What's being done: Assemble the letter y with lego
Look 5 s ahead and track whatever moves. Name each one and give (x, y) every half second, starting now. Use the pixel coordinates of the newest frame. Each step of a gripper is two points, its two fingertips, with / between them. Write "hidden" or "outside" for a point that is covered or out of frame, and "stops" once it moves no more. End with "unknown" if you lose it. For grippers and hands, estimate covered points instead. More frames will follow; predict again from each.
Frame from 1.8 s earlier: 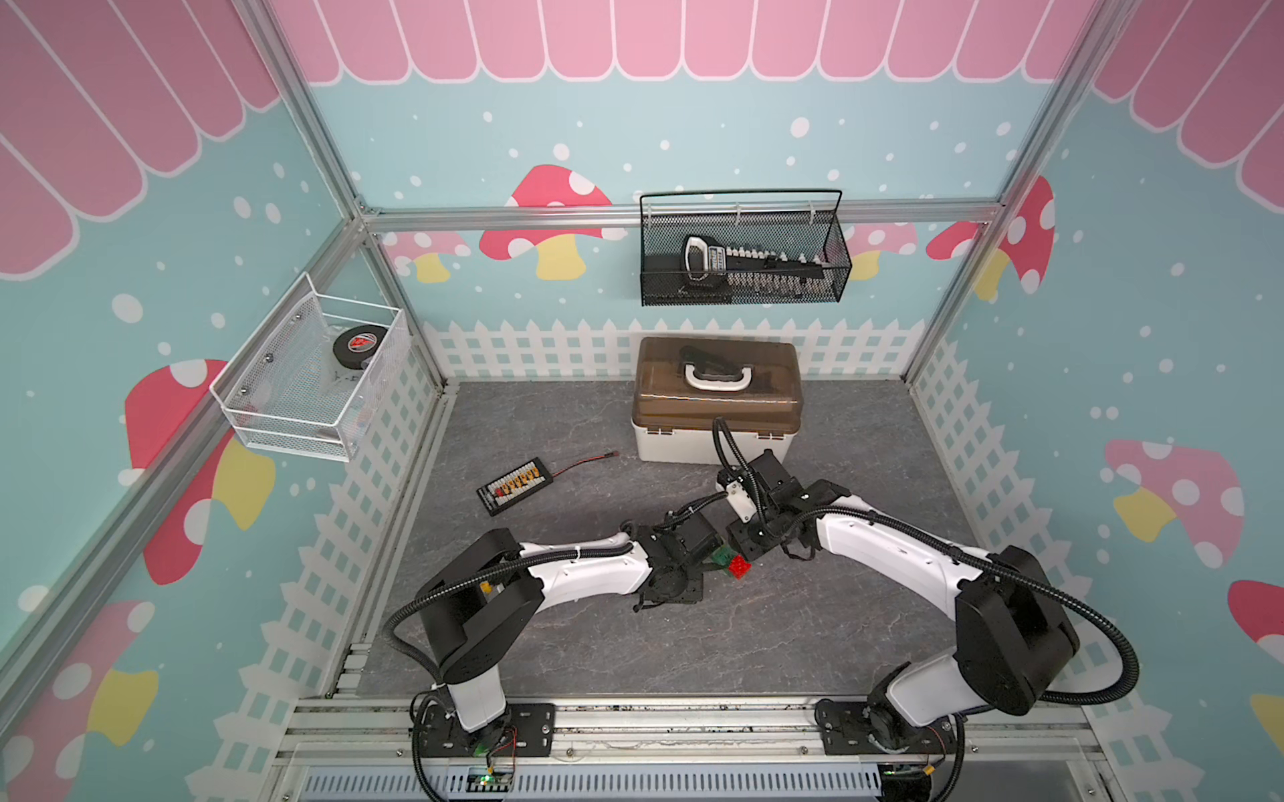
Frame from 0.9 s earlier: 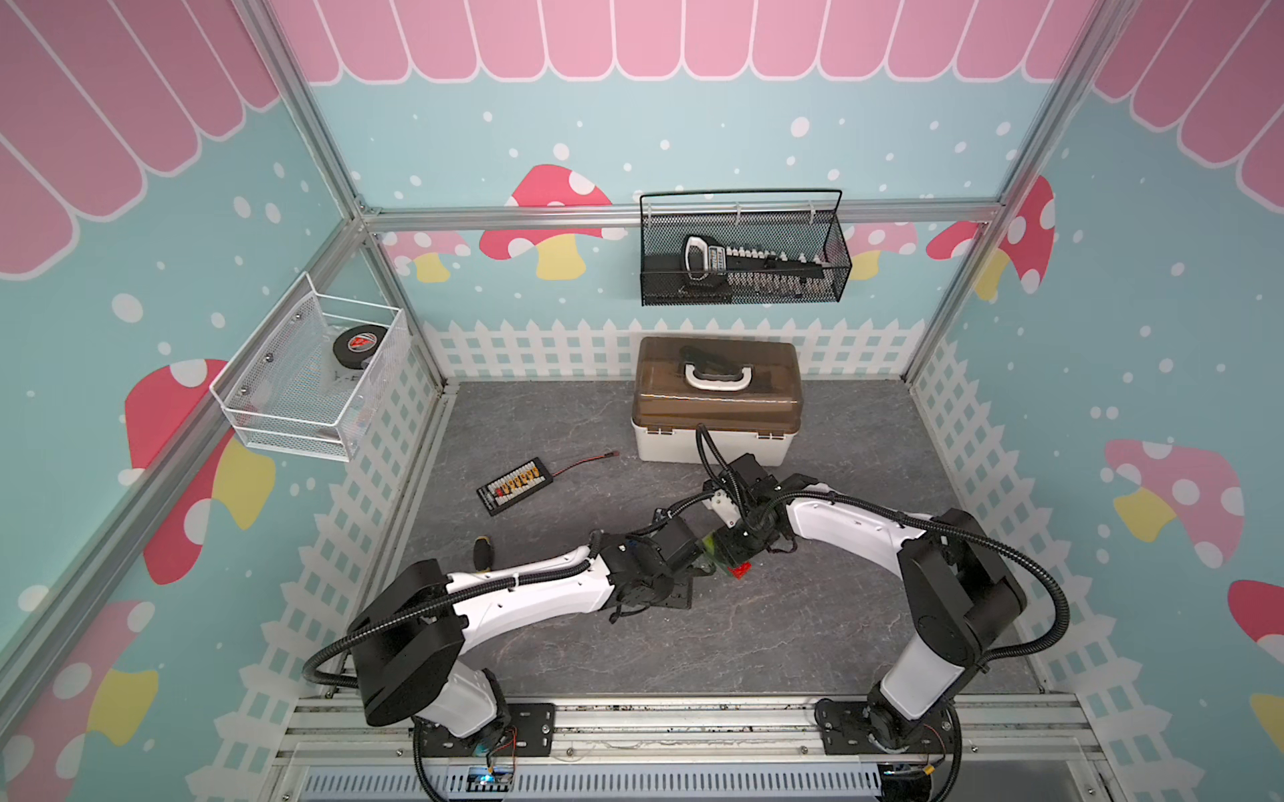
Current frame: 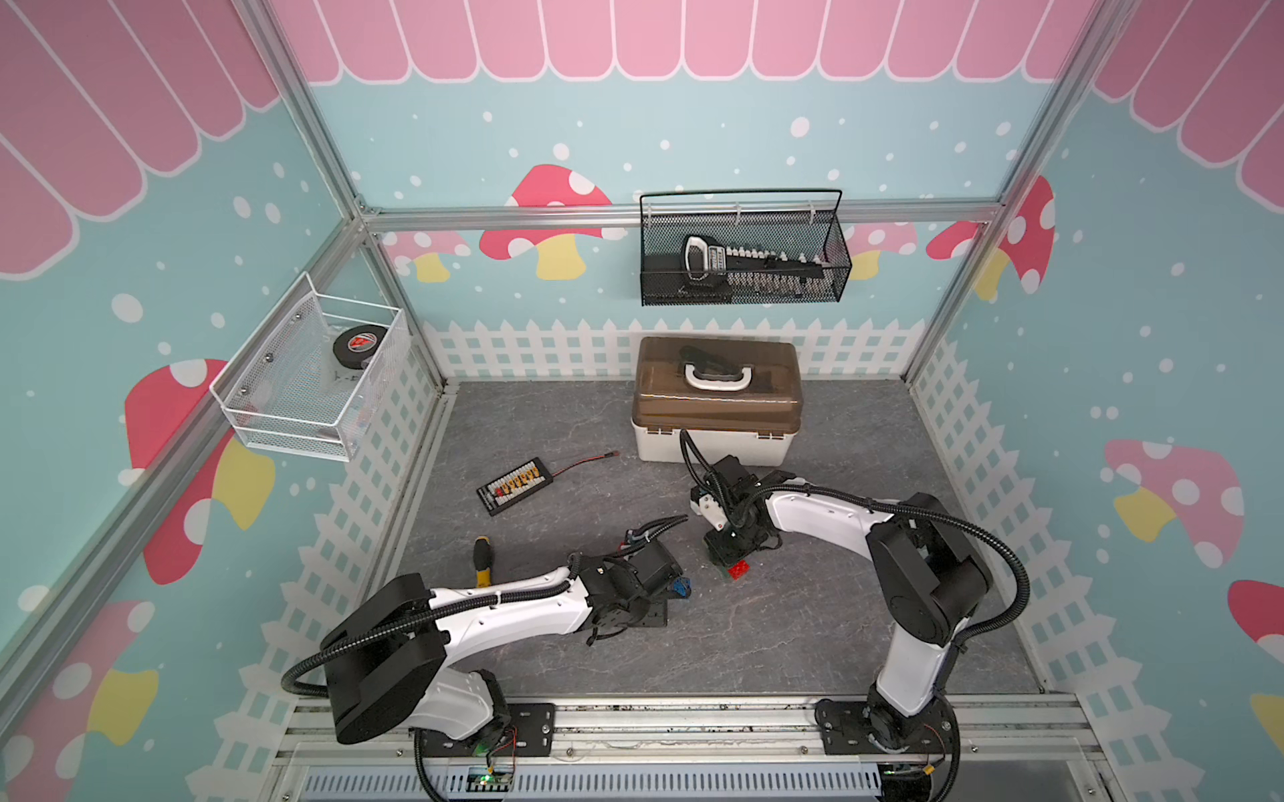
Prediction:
lime, green and red lego piece: (726, 559) (726, 555) (716, 559) (704, 569) (688, 573) stops
robot's left gripper: (634, 607)/(664, 607) (648, 607)/(676, 608) (645, 597)/(673, 598) (632, 599)/(662, 598) (599, 609)/(630, 605) (591, 614)/(621, 608) stops
robot's right gripper: (714, 561)/(726, 553) (715, 556)/(727, 548) (705, 562)/(716, 553) (693, 576)/(702, 565) (681, 583)/(689, 570) stops

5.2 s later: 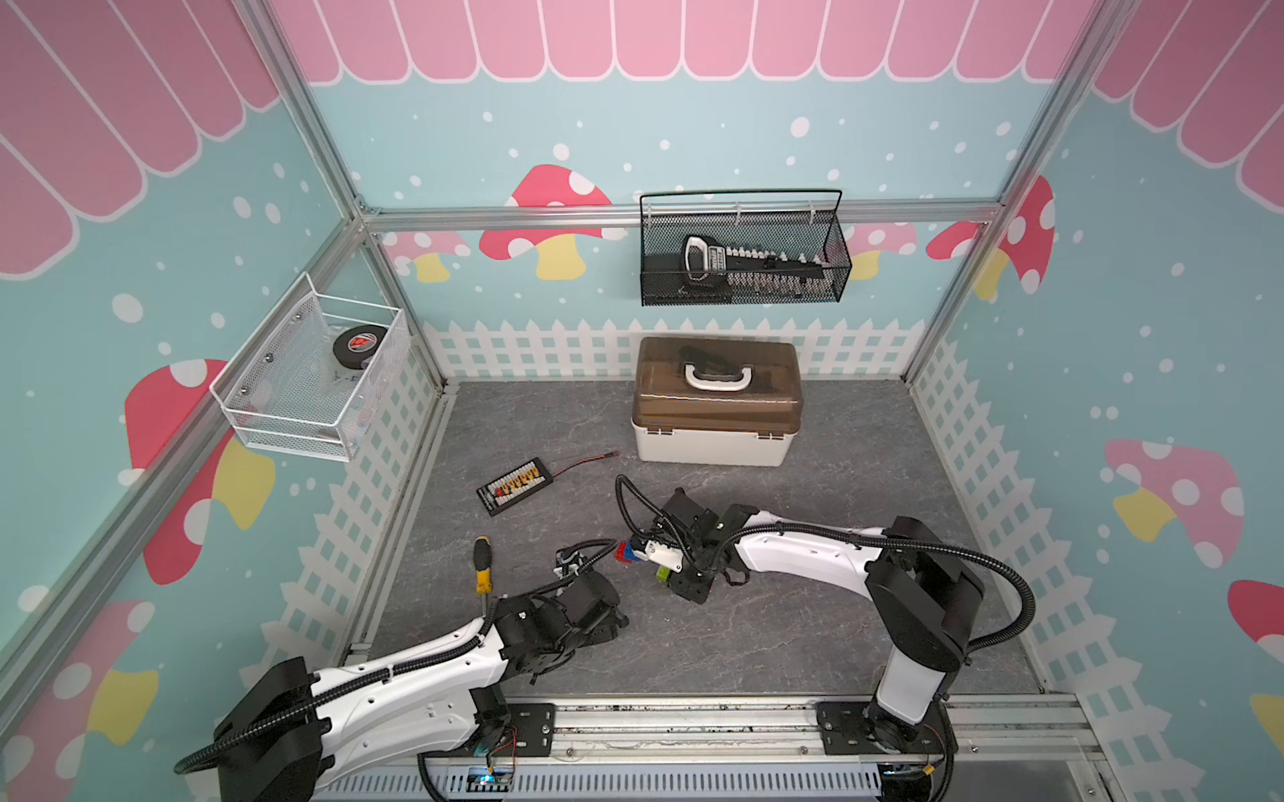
lime, green and red lego piece: (680, 579) (683, 576) (688, 569) (690, 565) (689, 566) (688, 566) (688, 563) (695, 558) (704, 553) stops
robot's left gripper: (584, 618)/(614, 611) (584, 617)/(615, 610) (589, 610)/(619, 604) (591, 607)/(621, 601) (591, 607)/(621, 601) (592, 607)/(622, 601) (588, 603)/(618, 597) (582, 565)/(610, 554) (603, 544)/(623, 537) (609, 547)/(626, 541) (614, 550)/(627, 545)
robot's right gripper: (677, 590)/(683, 575) (677, 589)/(683, 574) (683, 572)/(691, 559) (680, 572)/(692, 552) (684, 583)/(697, 563) (683, 583)/(695, 566) (684, 580)/(693, 567) (692, 566)/(701, 553) stops

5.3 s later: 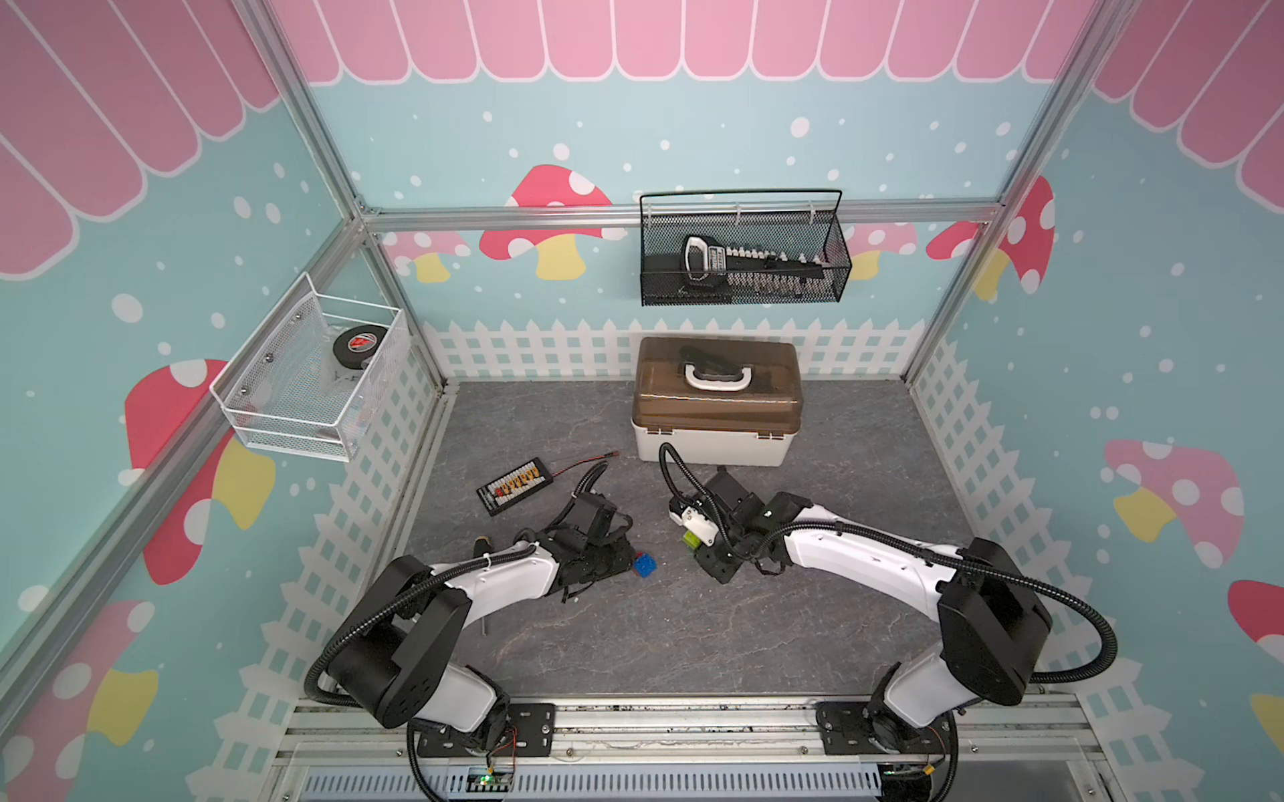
robot's left gripper: (622, 560)/(635, 555) (611, 580)/(629, 573) (607, 604)/(622, 598) (619, 615)/(633, 610) (631, 605)/(644, 599) (636, 601)/(650, 595) (627, 589)/(647, 581) (610, 595)/(637, 582) (618, 595)/(643, 582) stops

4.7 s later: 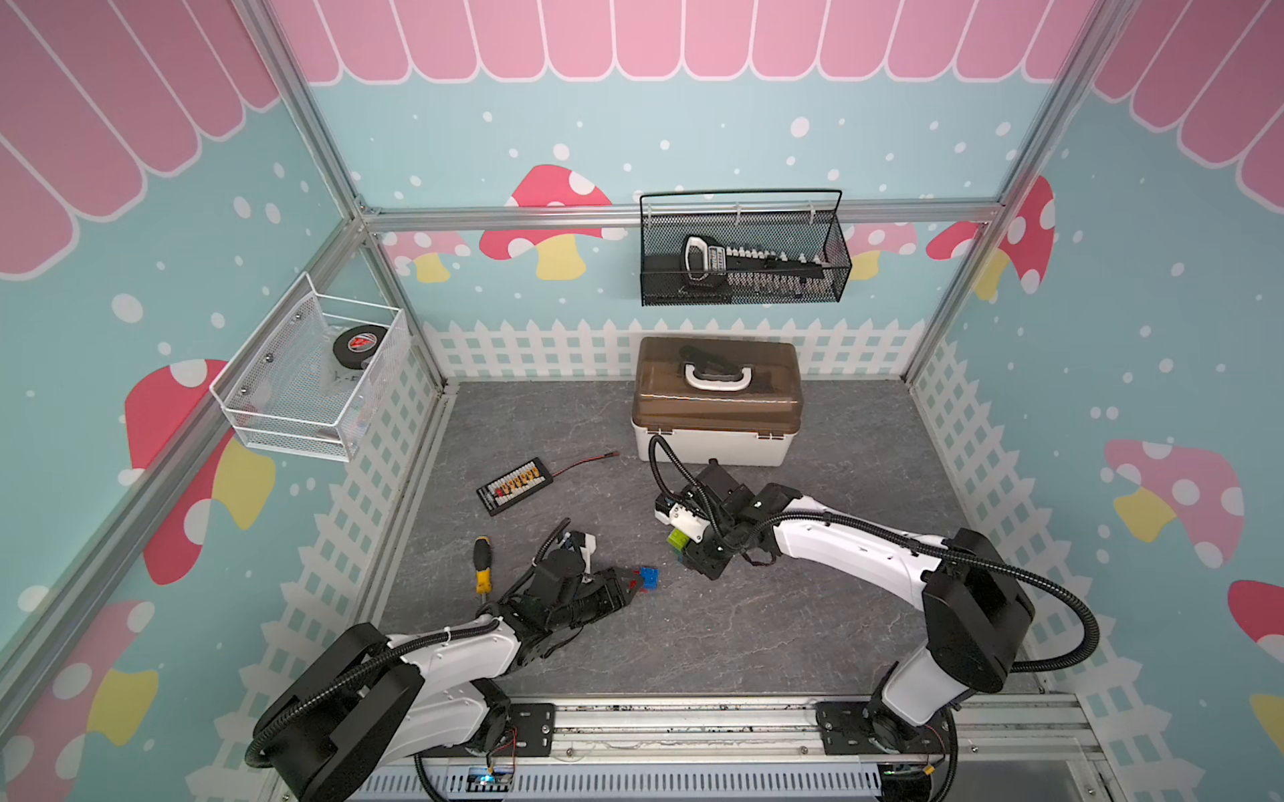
lime, green and red lego piece: (694, 549) (690, 555) (672, 563) (668, 567) (666, 567) stops
robot's right gripper: (687, 563)/(696, 550) (683, 569)/(691, 555) (668, 577)/(674, 562) (664, 581)/(670, 566) (661, 577)/(665, 562) (659, 579)/(663, 564) (659, 584)/(663, 568) (657, 582)/(661, 566) (656, 579)/(660, 563) stops

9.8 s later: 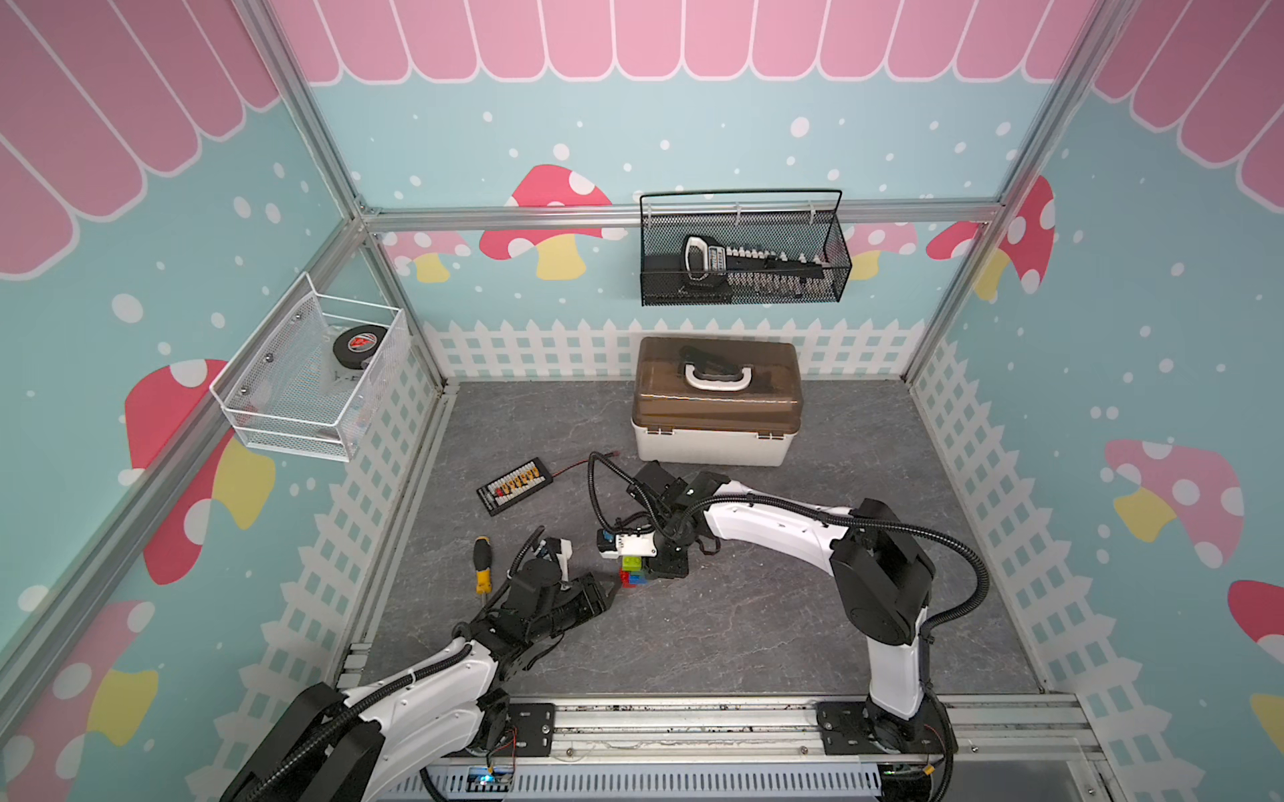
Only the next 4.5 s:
robot's left gripper: (599, 594)/(620, 583) (588, 600)/(609, 587) (590, 594)/(611, 582) (598, 585)/(615, 574) (604, 580)/(617, 573) (588, 590)/(606, 579) (573, 601)/(592, 587) (580, 591)/(599, 577) stops

